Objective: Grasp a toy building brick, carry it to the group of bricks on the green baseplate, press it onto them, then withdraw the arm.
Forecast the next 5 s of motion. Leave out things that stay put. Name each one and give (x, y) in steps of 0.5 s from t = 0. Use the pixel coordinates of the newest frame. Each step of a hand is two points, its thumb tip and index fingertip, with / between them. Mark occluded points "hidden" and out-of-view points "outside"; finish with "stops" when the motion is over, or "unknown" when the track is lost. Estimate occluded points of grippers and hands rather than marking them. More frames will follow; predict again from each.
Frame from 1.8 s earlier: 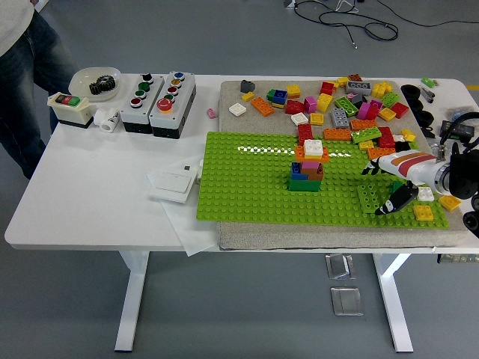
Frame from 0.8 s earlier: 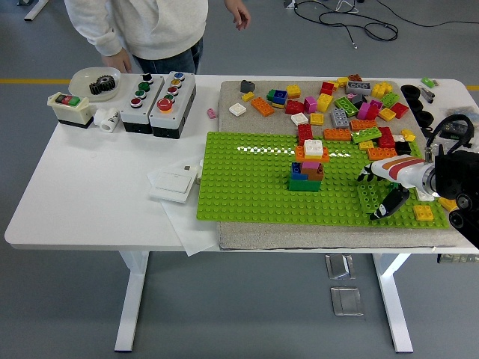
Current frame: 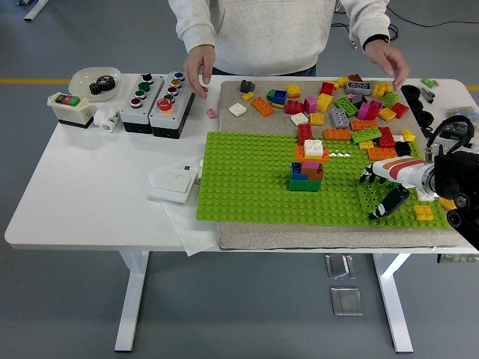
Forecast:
lime green toy brick: (369, 199) (369, 199) (369, 199) (369, 199) (368, 199) (368, 198) (368, 196) (370, 185) (376, 163) (370, 147) (351, 142)
five-fingered robot hand: (369, 218)/(360, 181) (368, 217)/(361, 181) (368, 216)/(363, 181) (368, 216)/(363, 182) (367, 216)/(364, 183) (367, 214)/(367, 184) (367, 212)/(366, 182) (370, 200)/(368, 171) (376, 179)/(373, 148) (371, 163)/(367, 131) (353, 157)/(347, 126)
human hand on the left: (206, 82)/(204, 98) (211, 122)/(196, 137) (215, 130)/(200, 146) (218, 127)/(202, 147) (222, 123)/(203, 146) (222, 122)/(204, 146) (221, 123)/(203, 146) (220, 123)/(203, 145) (221, 124)/(205, 147) (219, 121)/(204, 145) (213, 114)/(203, 138)
human hand on the right: (390, 74)/(396, 88) (406, 111)/(417, 127) (402, 118)/(418, 135) (399, 119)/(415, 134) (398, 118)/(415, 134) (399, 117)/(416, 135) (402, 119)/(416, 136) (401, 120)/(416, 136) (399, 119)/(414, 132) (398, 104)/(413, 116) (398, 74)/(413, 87)

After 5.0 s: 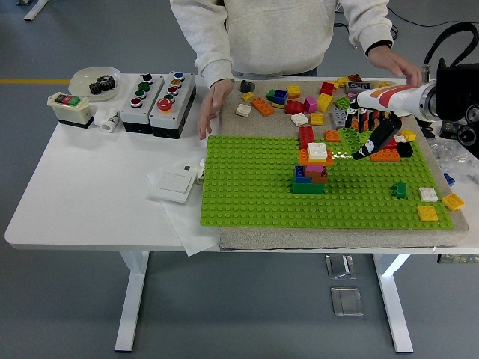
lime green toy brick: (351, 142) (340, 135) (332, 134) (325, 138) (322, 141) (320, 144) stops
five-fingered robot hand: (353, 157)/(347, 126) (342, 151)/(336, 121) (333, 150)/(330, 120) (325, 153)/(325, 123) (320, 156)/(322, 127) (317, 159)/(320, 131) stops
human hand on the left: (213, 114)/(203, 138) (228, 83)/(217, 106) (237, 69)/(222, 87) (207, 63)/(198, 72) (182, 68)/(170, 73) (170, 73)/(155, 76) stops
human hand on the right: (398, 74)/(413, 87) outside (318, 43)/(325, 43) (320, 38)/(327, 39) (322, 59)/(336, 61) (325, 76)/(342, 78) stops

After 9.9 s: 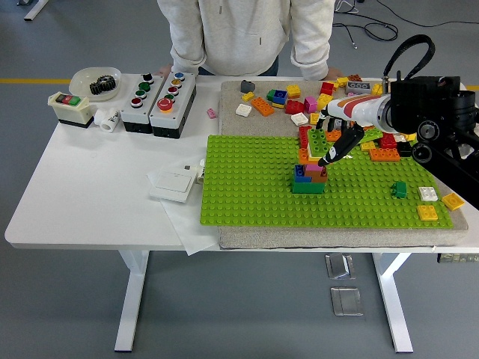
five-fingered robot hand: (319, 165)/(318, 129) (320, 164)/(319, 129) (320, 165)/(319, 129) (319, 166)/(319, 130) (320, 167)/(318, 130) (321, 165)/(317, 123) (328, 154)/(325, 106) (321, 146)/(321, 111) (311, 148)/(313, 128) (309, 154)/(312, 141) (309, 159)/(312, 146)

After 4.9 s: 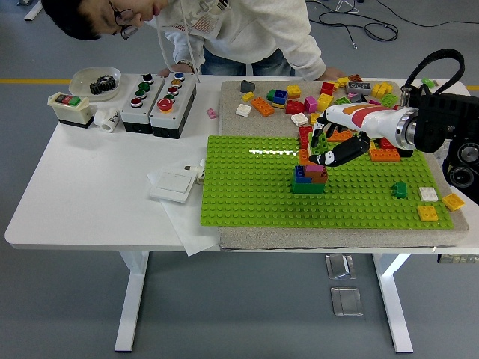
five-fingered robot hand: (309, 159)/(313, 146) (307, 162)/(311, 148) (308, 164)/(311, 150) (308, 166)/(312, 152) (308, 166)/(312, 152) (308, 167)/(313, 153) (310, 161)/(314, 147) (315, 137)/(320, 123) (354, 94)/(368, 65) (409, 57)/(439, 27) (478, 79)/(474, 30)
human hand on the left: (172, 73)/(159, 76) (172, 73)/(159, 76) (172, 73)/(159, 76) (172, 73)/(158, 76) (172, 73)/(158, 76) (127, 61)/(116, 66) (63, 62)/(54, 68) outside outside outside outside
human hand on the right: (323, 77)/(346, 77) (323, 77)/(346, 77) (323, 77)/(346, 77) (323, 77)/(346, 77) (322, 77)/(345, 77) (255, 60)/(269, 64) outside outside outside outside outside

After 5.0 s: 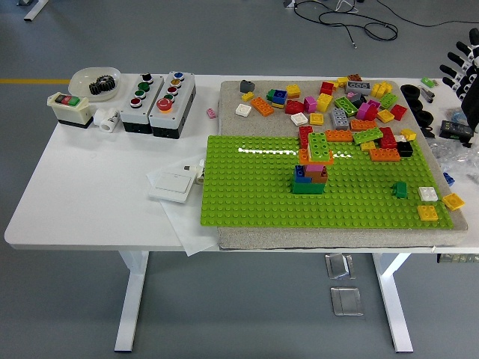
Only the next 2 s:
five-fingered robot hand: (478, 79)/(474, 30) (478, 64)/(441, 49) (478, 64)/(440, 49) (478, 40)/(438, 50) (478, 35)/(437, 52)

